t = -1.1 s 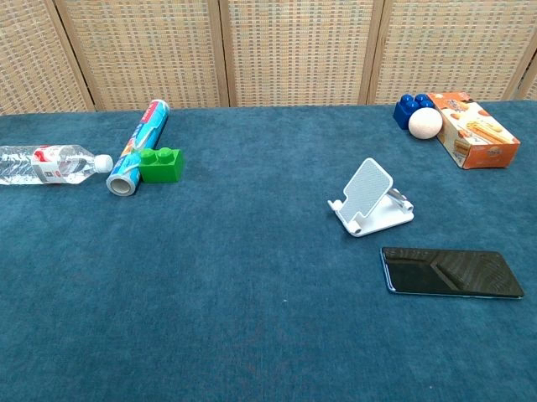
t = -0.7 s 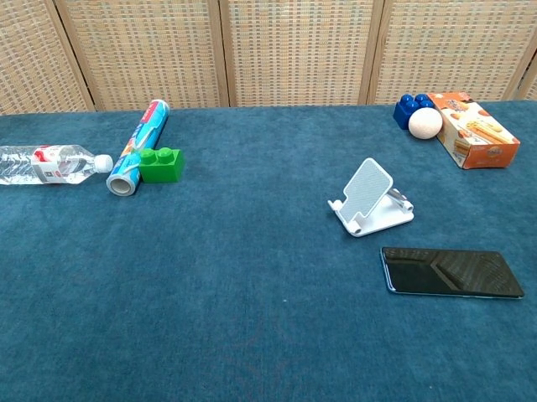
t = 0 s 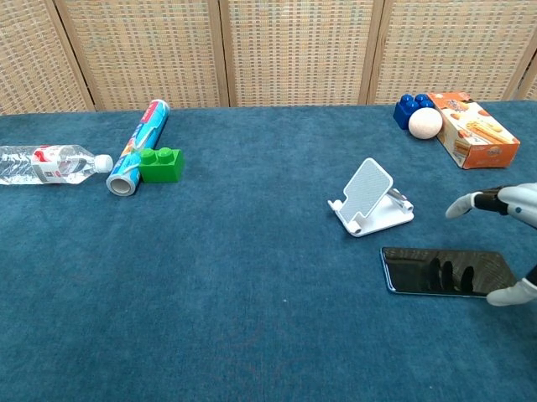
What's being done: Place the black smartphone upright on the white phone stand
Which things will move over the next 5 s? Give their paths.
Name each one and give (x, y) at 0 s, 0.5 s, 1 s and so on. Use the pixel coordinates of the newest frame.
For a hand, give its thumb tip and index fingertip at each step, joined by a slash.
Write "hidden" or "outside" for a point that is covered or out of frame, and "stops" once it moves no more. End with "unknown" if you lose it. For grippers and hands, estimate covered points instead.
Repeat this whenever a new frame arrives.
black smartphone: (451, 272) (451, 272) (451, 272) (451, 273) (453, 268) (445, 207) (417, 137) (387, 131) (384, 163) stops
five-fingered robot hand: (490, 299)/(448, 214) (470, 296)/(440, 221) (465, 301)/(439, 232) (462, 302)/(442, 245) (468, 298)/(445, 243) (467, 240)/(434, 178) (448, 158)/(397, 106) (417, 142)/(353, 111) (413, 171)/(348, 147) (409, 167)/(351, 145) (409, 171)/(354, 148)

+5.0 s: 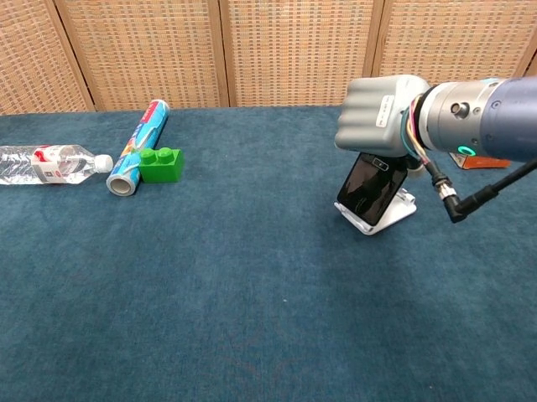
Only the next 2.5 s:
black smartphone: (384, 164) (379, 171) (380, 171) (376, 168) (371, 167) (381, 169)
five-fingered robot hand: (409, 171)/(354, 148) (404, 174)/(348, 154) (405, 174)/(339, 153) (408, 173)/(328, 152) (424, 161)/(341, 132) (464, 130)/(376, 83)

